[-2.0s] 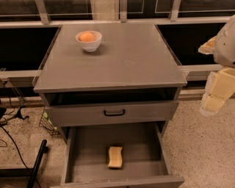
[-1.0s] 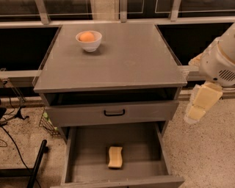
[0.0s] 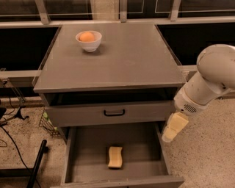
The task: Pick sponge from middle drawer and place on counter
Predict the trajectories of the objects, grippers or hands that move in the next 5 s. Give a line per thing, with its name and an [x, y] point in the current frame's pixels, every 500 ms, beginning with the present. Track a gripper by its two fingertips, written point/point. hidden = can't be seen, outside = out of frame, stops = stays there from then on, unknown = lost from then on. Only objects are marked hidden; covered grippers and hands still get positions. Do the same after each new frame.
robot gripper with yellow fingers: [166, 141]/[175, 98] [161, 144]/[171, 104] [152, 150]/[163, 114] [140, 156]/[153, 122] [129, 163]/[143, 130] [120, 167]/[135, 136] [116, 165]/[132, 138] [119, 163]/[134, 136] [120, 163]/[132, 135] [119, 165]/[130, 134] [119, 166]/[127, 133]

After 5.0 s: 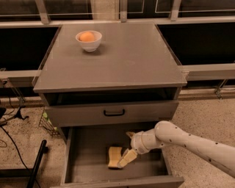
robot gripper with yellow fingers: [119, 166]/[127, 133] [121, 169]/[123, 133] [121, 170]/[121, 133] [120, 171]/[120, 133] [119, 170]/[120, 132] [119, 169]/[121, 133] [119, 169]/[122, 134] [119, 169]/[122, 136] [118, 172]/[120, 138] [117, 176]/[119, 141] [116, 177]/[117, 142]

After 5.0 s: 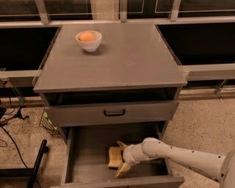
yellow sponge: [115, 158] [115, 158] [115, 158] [114, 156] [114, 155] [114, 155] [113, 154] [115, 153] [117, 152] [117, 150] [119, 143]
robot gripper with yellow fingers: [116, 177]/[117, 142] [115, 176]/[116, 140] [115, 173]/[116, 138] [113, 168]/[115, 142] [113, 166]/[114, 144] [113, 166]/[114, 144] [112, 165]/[114, 143] [114, 165]/[116, 142] [116, 164]/[118, 140] [116, 162]/[118, 137] [118, 155]/[120, 130]

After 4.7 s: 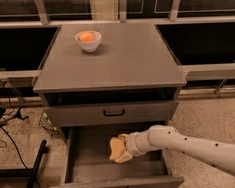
yellow sponge: [117, 149] [120, 140] [122, 130] [124, 124] [126, 115] [130, 98] [129, 84] [124, 75] [118, 67] [116, 67] [116, 67]
robot gripper with yellow fingers: [116, 161]/[118, 137] [119, 153]/[121, 126] [121, 144]/[123, 116] [123, 138]/[125, 109] [125, 129]/[128, 100] [129, 112]/[132, 82] [129, 97]/[131, 68] [123, 88]/[126, 62] [116, 80]/[121, 57] [113, 77]/[119, 58] [112, 77]/[119, 58]

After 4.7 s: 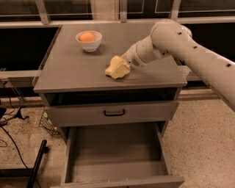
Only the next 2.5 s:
robot gripper with yellow fingers: [112, 77]/[119, 58] [112, 77]/[119, 59] [112, 77]/[119, 59] [112, 77]/[119, 59] [112, 77]/[119, 59] [112, 81]/[127, 55]

